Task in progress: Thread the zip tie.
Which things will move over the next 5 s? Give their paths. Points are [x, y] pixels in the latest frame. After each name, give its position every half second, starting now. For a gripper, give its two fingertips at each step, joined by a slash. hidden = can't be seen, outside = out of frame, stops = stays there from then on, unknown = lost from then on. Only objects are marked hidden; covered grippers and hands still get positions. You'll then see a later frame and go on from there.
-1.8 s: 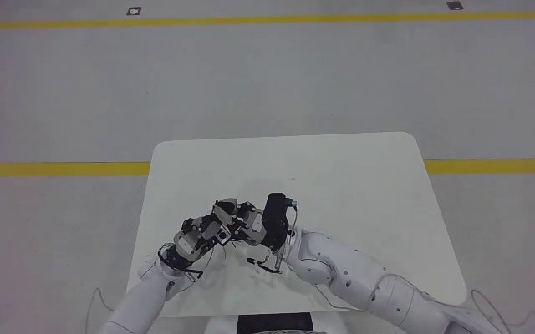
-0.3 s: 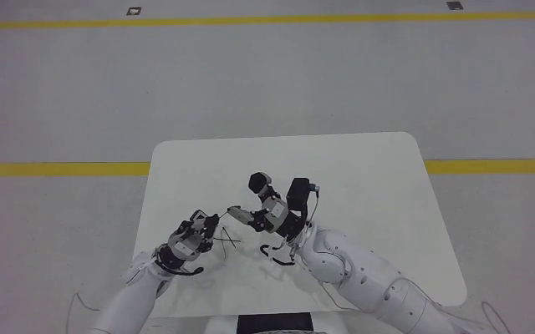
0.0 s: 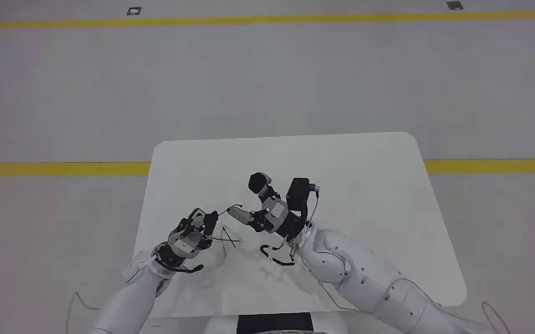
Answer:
black zip tie: [225, 211] [227, 210] [216, 208] [208, 203] [205, 199] [206, 199] [209, 202] stops
robot's left gripper: [217, 217]/[217, 216] [217, 214]/[216, 214] [205, 209]/[205, 209] [199, 203]/[198, 203] [191, 198]/[191, 198] [193, 200]/[193, 200] [198, 204]/[198, 204] stops
robot's right gripper: [228, 213]/[253, 176] [228, 213]/[253, 176] [228, 213]/[253, 176] [228, 212]/[251, 180] [228, 207]/[239, 196] [234, 201]/[230, 208] [240, 195]/[229, 210] [230, 202]/[223, 213] [224, 207]/[222, 210] [224, 204]/[223, 205] [224, 202]/[223, 203]

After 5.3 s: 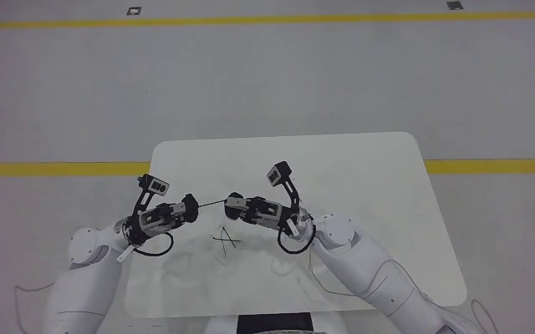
black zip tie: [211, 204] [211, 205] [212, 205] [213, 204] [212, 204] [209, 207] [208, 209] [209, 210] [206, 211] [204, 212] [202, 213]
robot's left gripper: [198, 204]/[198, 204] [207, 205]/[196, 200] [210, 211]/[178, 200] [210, 211]/[179, 200] [224, 223]/[190, 213] [225, 218]/[195, 207] [225, 212]/[208, 205] [222, 209]/[216, 206] [219, 207]/[219, 207] [217, 208]/[217, 207] [213, 216]/[212, 216]
robot's right gripper: [224, 201]/[224, 202] [224, 203]/[223, 204] [222, 202]/[222, 202] [222, 201]/[222, 202] [222, 200]/[221, 201] [218, 205]/[218, 205] [219, 208]/[219, 208] [220, 208]/[220, 208] [221, 207]/[221, 207] [225, 203]/[224, 207] [239, 202]/[228, 218]

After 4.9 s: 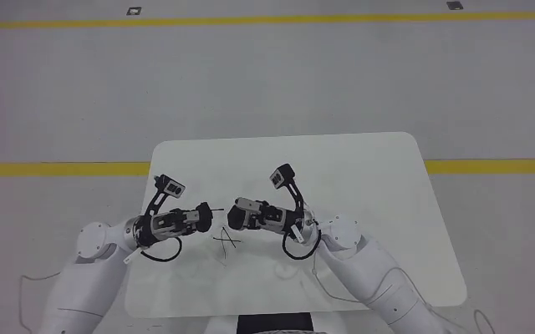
robot's left gripper: [213, 214]/[212, 214] [215, 218]/[215, 218] [214, 217]/[214, 217] [214, 217]/[214, 217] [214, 217]/[214, 217] [220, 220]/[208, 212] [222, 223]/[195, 209] [219, 217]/[210, 212] [217, 216]/[212, 213] [218, 216]/[214, 215] [217, 215]/[216, 215]
robot's right gripper: [239, 201]/[229, 217] [229, 205]/[223, 216] [224, 211]/[224, 212] [222, 212]/[222, 213] [221, 212]/[221, 213] [221, 212]/[220, 213] [219, 214]/[219, 214] stops

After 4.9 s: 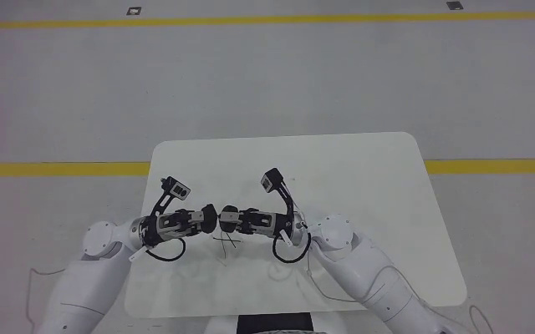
black zip tie: [200, 217] [200, 217] [191, 218] [189, 218] [170, 210] [155, 206] stops
robot's left gripper: [217, 216]/[216, 215] [217, 215]/[217, 215] [208, 217]/[208, 216] [212, 221]/[212, 221] [175, 202]/[174, 202] stops
robot's right gripper: [218, 217]/[218, 217] [218, 216]/[218, 216] [237, 198]/[232, 210] [239, 197]/[234, 212] [239, 197]/[234, 212] [219, 210]/[238, 216] [216, 247]/[256, 230] [204, 260]/[244, 234] [202, 256]/[242, 232] [199, 256]/[240, 229] [198, 255]/[239, 228]

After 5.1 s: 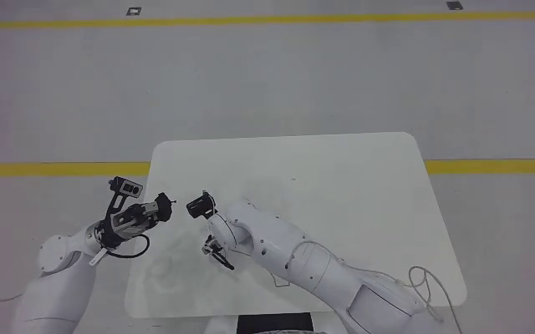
robot's right gripper: [201, 254]/[241, 227] [209, 249]/[238, 229] [216, 240]/[233, 228] [214, 248]/[228, 237] [220, 245]/[226, 240] [220, 246]/[226, 241] [221, 245]/[227, 239] [219, 245]/[231, 235] [223, 244]/[231, 238] [227, 242]/[228, 242] [226, 240]/[226, 240]

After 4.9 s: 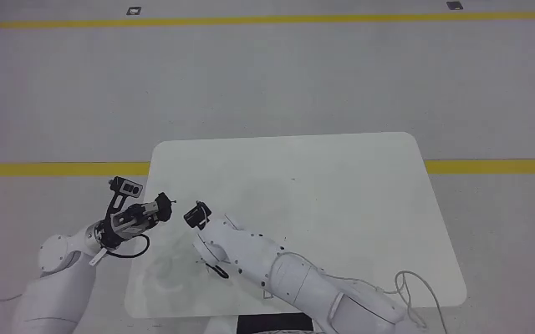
black zip tie: [155, 206] [155, 206] [155, 206] [155, 206] [155, 206] [155, 206] [155, 206] [164, 202] [178, 196] [184, 193] [184, 193]
black zip tie: hidden hidden [227, 230] [225, 210] [224, 192] [225, 178] [210, 174] [212, 173] [216, 169] [213, 170] [211, 170]
robot's left gripper: [171, 202]/[171, 202] [171, 202]/[171, 202] [171, 202]/[171, 202] [171, 202]/[171, 202] [171, 202]/[171, 202] [171, 202]/[171, 202] [171, 202]/[171, 202] [181, 198]/[181, 198] [199, 188]/[199, 188] stops
robot's right gripper: [226, 241]/[226, 241] [222, 240]/[223, 239] [228, 234]/[228, 233] [226, 230]/[226, 230] [220, 194]/[221, 194] [222, 186]/[222, 186] [207, 177]/[207, 177] [210, 172]/[211, 172] [216, 168]/[216, 168] [210, 170]/[210, 170] [207, 169]/[207, 169]

